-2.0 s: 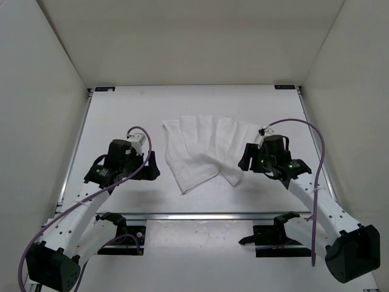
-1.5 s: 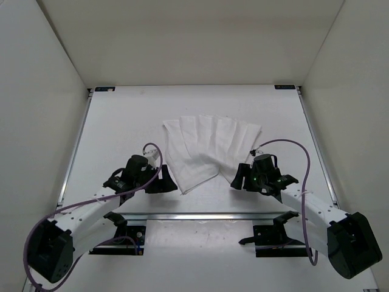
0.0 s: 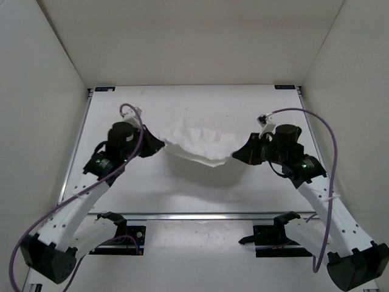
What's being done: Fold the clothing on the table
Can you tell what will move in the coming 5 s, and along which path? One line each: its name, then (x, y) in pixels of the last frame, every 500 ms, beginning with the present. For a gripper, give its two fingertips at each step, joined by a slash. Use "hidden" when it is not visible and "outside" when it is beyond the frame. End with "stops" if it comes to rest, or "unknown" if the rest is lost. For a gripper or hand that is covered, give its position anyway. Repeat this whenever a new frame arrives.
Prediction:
white pleated skirt: (201, 145) (195, 167) (188, 96) (194, 151) (194, 155) (194, 155) (194, 155) (198, 168) (199, 162) (200, 150) (199, 152)
robot's left gripper: (165, 140)/(165, 140) (152, 120)/(152, 120) (147, 98)/(147, 98) (148, 181)/(159, 177) (149, 184)/(161, 181) (153, 186)/(157, 184) (156, 172)/(156, 172) (159, 188)/(159, 188) (163, 168)/(163, 168) (164, 150)/(164, 150) (161, 165)/(161, 165)
robot's right gripper: (234, 155)/(234, 155) (225, 127)/(225, 127) (226, 101)/(226, 101) (226, 167)/(233, 169) (226, 187)/(231, 188) (218, 192)/(221, 193) (225, 174)/(225, 174) (234, 198)/(234, 198) (241, 180)/(241, 180) (238, 150)/(238, 150) (240, 170)/(240, 170)

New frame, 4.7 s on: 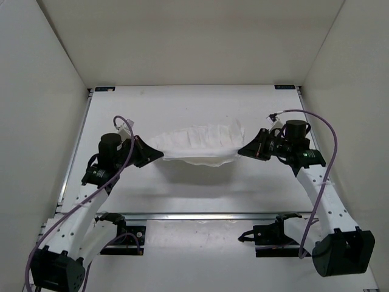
white pleated skirt: (201, 144) (198, 156) (195, 169) (187, 164) (187, 164) (187, 164) (187, 162) (186, 161) (185, 161) stops
robot's left gripper: (163, 151)/(163, 151) (160, 177)/(160, 177) (158, 169)/(158, 169) (146, 146)/(153, 138) (150, 156)/(159, 152) (157, 158)/(160, 157) (155, 150)/(155, 150) (146, 162)/(152, 159) (142, 154)/(151, 149) (144, 169)/(153, 164) (145, 178)/(154, 174)
robot's right gripper: (239, 152)/(239, 152) (239, 189)/(239, 189) (232, 168)/(232, 168) (230, 128)/(235, 131) (218, 145)/(223, 144) (219, 148)/(219, 148) (222, 147)/(222, 147) (213, 139)/(216, 139) (225, 138)/(236, 139) (220, 159)/(230, 165) (219, 159)/(221, 161)

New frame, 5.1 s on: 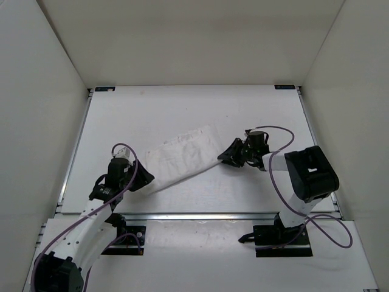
white pleated skirt: (182, 159) (182, 156) (181, 156) (182, 155) (188, 151) (194, 147) (191, 147) (185, 148) stops
robot's left gripper: (145, 180)/(154, 176) (148, 190)/(159, 185) (149, 195)/(160, 189) (153, 193)/(153, 193) (167, 166)/(168, 166) (169, 166)/(170, 166) (167, 165)/(168, 165) (165, 167)/(166, 167) (165, 167)/(165, 167) (154, 169)/(164, 164) (147, 162)/(157, 156)
robot's right gripper: (219, 157)/(222, 160) (219, 149)/(226, 156) (219, 145)/(226, 151) (223, 152)/(223, 152) (248, 157)/(248, 157) (233, 134)/(233, 134) (181, 139)/(181, 139) (165, 153)/(165, 153) (164, 159)/(164, 159) (160, 157)/(165, 156) (179, 133)/(180, 133)

